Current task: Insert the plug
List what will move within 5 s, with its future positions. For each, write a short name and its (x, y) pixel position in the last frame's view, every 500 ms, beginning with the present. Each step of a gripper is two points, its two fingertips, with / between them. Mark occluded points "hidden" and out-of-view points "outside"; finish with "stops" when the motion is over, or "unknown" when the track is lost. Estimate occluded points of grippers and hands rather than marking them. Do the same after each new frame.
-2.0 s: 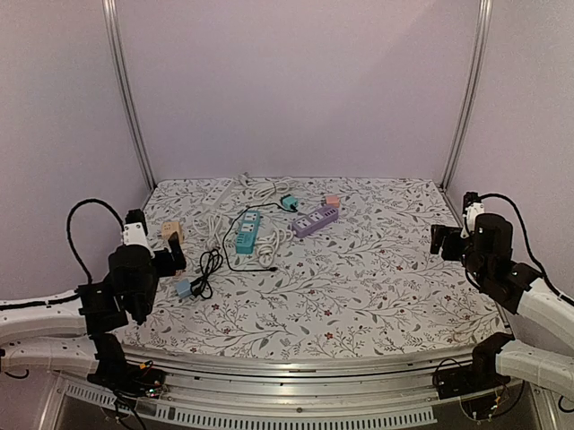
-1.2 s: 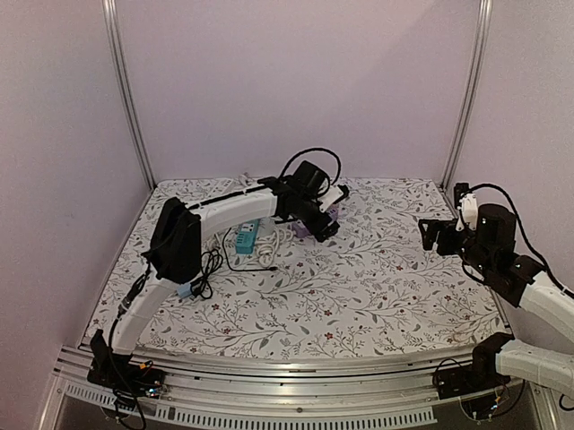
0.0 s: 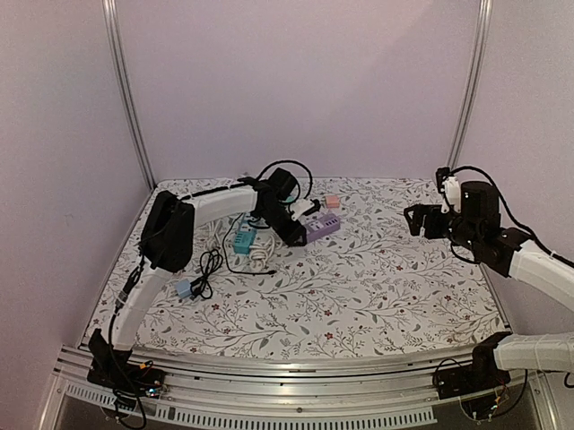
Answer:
purple power strip: (317, 230) (332, 294) (325, 296) stops
pink cube plug adapter: (332, 202) (332, 202) (332, 202) (332, 202) (320, 206) (288, 229) (273, 243) (273, 246) (278, 241) (287, 237) (304, 232)
robot's left gripper: (297, 236)/(305, 245) (307, 290)/(309, 306) (286, 270)/(294, 298) (268, 237)/(285, 258) (256, 228)/(277, 246) (252, 237)/(271, 256) (264, 231)/(281, 250) (266, 242)/(278, 254) (269, 248)/(275, 254) (297, 227)/(302, 239) (308, 227)/(314, 242)
robot's right gripper: (406, 210)/(437, 210) (353, 163)/(377, 169) (330, 188)/(345, 200) (333, 185)/(344, 198) (321, 190)/(327, 199) (279, 217)/(287, 224) (279, 229)/(291, 237) (314, 189)/(328, 198) (314, 198)/(329, 207) (312, 200)/(327, 206) (313, 223)/(326, 226)

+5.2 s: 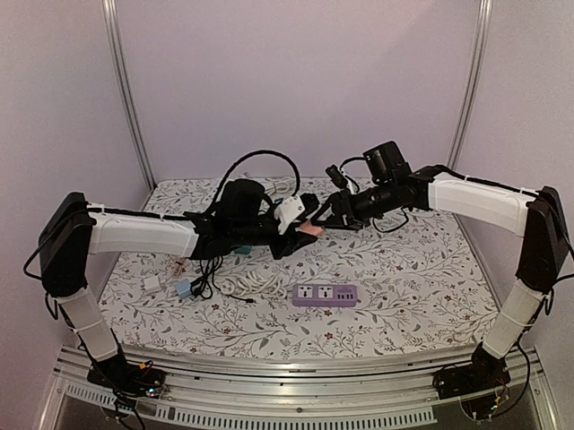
pink cube plug adapter: (310, 230) (312, 236) (328, 263) (331, 280) (325, 282) (326, 279) (326, 282) (326, 283) hidden (326, 283) (326, 283)
robot's left gripper: (309, 224)/(316, 239) (308, 228)/(314, 242) (290, 218)/(307, 253) (236, 232)/(263, 256) (232, 230)/(260, 253) (231, 230)/(259, 252) (230, 230)/(258, 253) (229, 230)/(257, 253) (248, 213)/(275, 233) (264, 199)/(286, 210) (269, 219)/(279, 228)
robot's right gripper: (312, 222)/(323, 226) (310, 229)/(315, 231) (342, 242)/(347, 238) (331, 288)/(331, 279) (324, 287)/(323, 277) (325, 282)/(324, 273) (324, 287)/(323, 278) (324, 288)/(323, 279) (322, 302)/(321, 270) (316, 268)/(318, 231) (325, 268)/(332, 233)

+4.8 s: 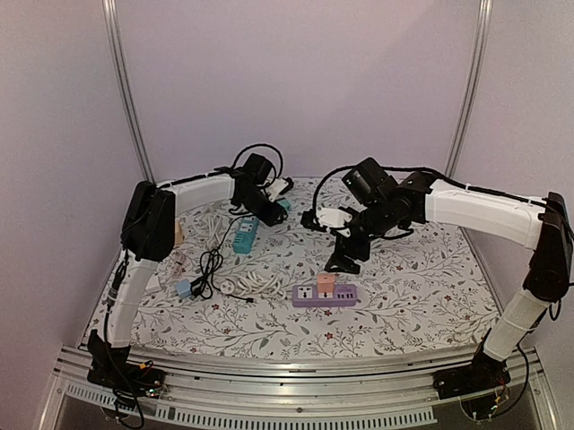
teal plug with black cable: (283, 205) (283, 207) (284, 216) (287, 227) hidden hidden (286, 236) (297, 230) (306, 223) (306, 223) (311, 189)
robot's left gripper: (271, 214)/(282, 222) (270, 222)/(278, 231) (270, 232)/(274, 237) (265, 219)/(285, 235) (278, 214)/(301, 227) (280, 222)/(294, 230) (280, 236)/(287, 244) (309, 214)/(312, 230) (309, 214)/(312, 231) (306, 215)/(309, 231) (269, 183)/(288, 215)
robot's right gripper: (326, 270)/(332, 235) (324, 267)/(331, 232) (325, 270)/(332, 235) (325, 269)/(332, 234) (325, 268)/(333, 233) (324, 267)/(334, 232) (351, 213)/(373, 203) (323, 207)/(336, 209) (316, 214)/(322, 216) (307, 220)/(311, 221) (312, 192)/(316, 192)

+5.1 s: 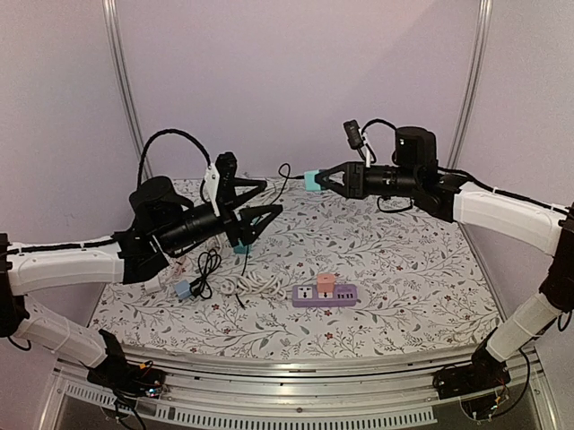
teal plug with black cable: (313, 180) (307, 168) (306, 168) (309, 168) (308, 170) (307, 172) (306, 172) (305, 171) (303, 181) (292, 236) (285, 284)
robot's left gripper: (267, 185)/(282, 208) (295, 183)/(299, 192) (301, 172)/(301, 174) (301, 176)/(302, 178) (305, 180)/(308, 198) (314, 185)/(317, 196) (302, 172)/(305, 186) (307, 169)/(307, 176) (305, 172)/(306, 178) (297, 191)/(302, 199) (281, 281)/(282, 289)
robot's right gripper: (315, 179)/(320, 178) (310, 167)/(314, 164) (308, 167)/(311, 163) (310, 166)/(314, 162) (309, 170)/(311, 166) (308, 171)/(311, 167) (308, 170)/(310, 166) (307, 169)/(309, 165) (304, 176)/(310, 162) (340, 207)/(352, 177) (365, 225)/(384, 196)

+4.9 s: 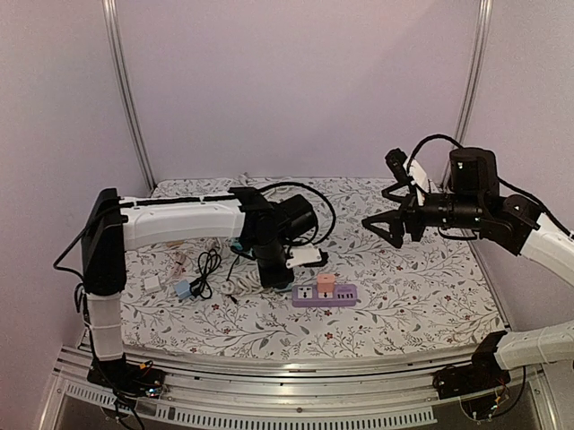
teal plug with black cable: (283, 285) (297, 281) (305, 282) (307, 280) (304, 283) (302, 287) stops
robot's left gripper: (281, 277)/(283, 286) (296, 274)/(296, 283) (305, 276)/(305, 285) (305, 272)/(305, 281) (302, 276)/(302, 284) (301, 281)/(301, 289) (302, 285)/(301, 294) (299, 287)/(298, 312) (296, 266)/(295, 302) (254, 234)/(266, 270) (231, 193)/(255, 227)
robot's right gripper: (363, 223)/(381, 194) (372, 229)/(391, 201) (374, 227)/(393, 198) (374, 225)/(393, 196) (371, 224)/(390, 195) (369, 224)/(388, 196) (369, 223)/(388, 194) (369, 223)/(387, 195) (366, 224)/(384, 197) (352, 310)/(355, 273) (344, 311)/(341, 279)

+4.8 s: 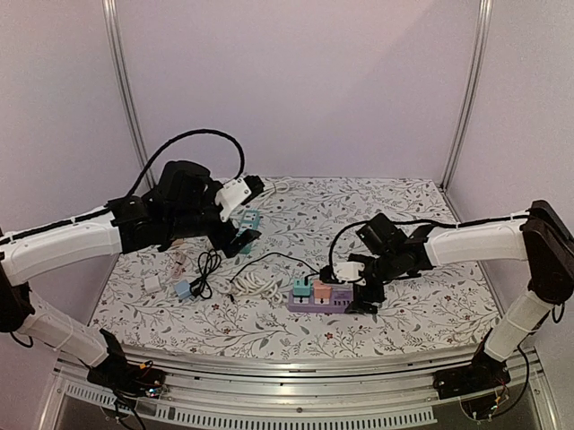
purple power strip: (321, 302) (321, 301) (321, 299) (320, 304) (320, 304) (320, 301) (349, 272) (383, 255) (394, 253) stops
pink cube plug adapter: (322, 289) (322, 288) (322, 284) (322, 291) (322, 291) (323, 288) (353, 260) (389, 243) hidden hidden hidden
teal plug with black cable: (301, 288) (302, 286) (302, 281) (301, 287) (301, 288) (304, 283) (341, 250) (385, 233) (398, 230) stops
robot's left gripper: (236, 200)/(259, 234) (229, 190)/(254, 224) (225, 183)/(252, 217) (226, 183)/(252, 217) (228, 185)/(253, 220) (227, 186)/(252, 222) (227, 186)/(252, 222) (227, 186)/(252, 222) (229, 188)/(255, 221) (228, 219)/(254, 235) (238, 237)/(252, 243)
robot's right gripper: (346, 312)/(345, 277) (341, 317)/(344, 286) (329, 309)/(344, 282) (333, 316)/(350, 285) (336, 317)/(353, 292) (338, 316)/(346, 303) (350, 292)/(363, 282) (386, 269)/(402, 270) (387, 267)/(412, 271) (382, 262)/(416, 265) (390, 246)/(426, 249)

